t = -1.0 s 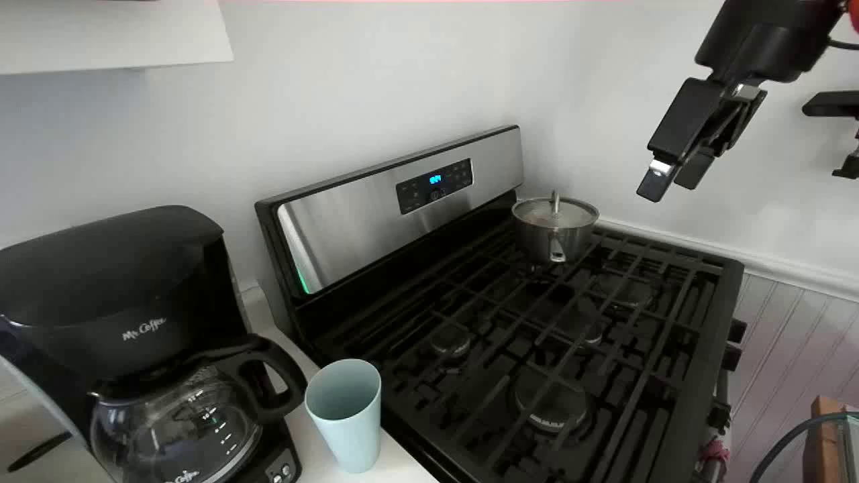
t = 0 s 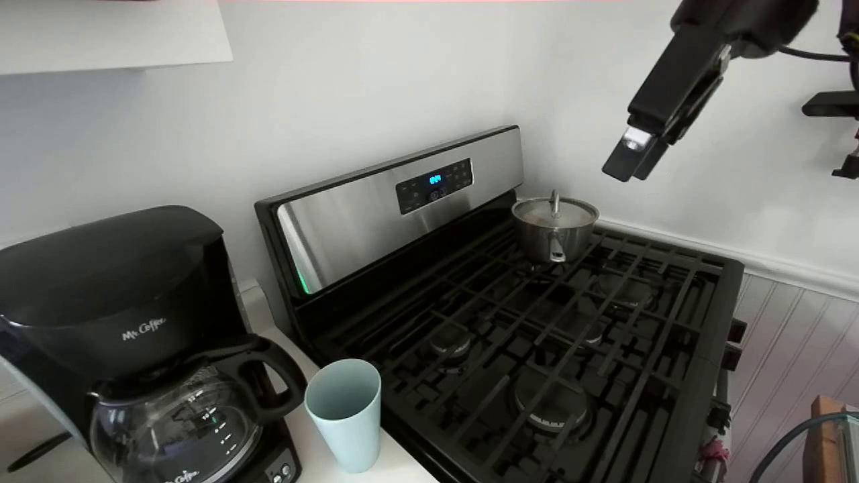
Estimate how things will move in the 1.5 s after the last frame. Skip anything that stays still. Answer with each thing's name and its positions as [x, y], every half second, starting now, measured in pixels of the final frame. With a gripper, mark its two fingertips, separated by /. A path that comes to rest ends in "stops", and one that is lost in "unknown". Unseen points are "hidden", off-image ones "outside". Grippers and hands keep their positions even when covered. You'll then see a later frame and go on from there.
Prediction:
black robot gripper: [613, 177]/[639, 177] [518, 51]/[530, 94] [463, 13]/[471, 72] outside

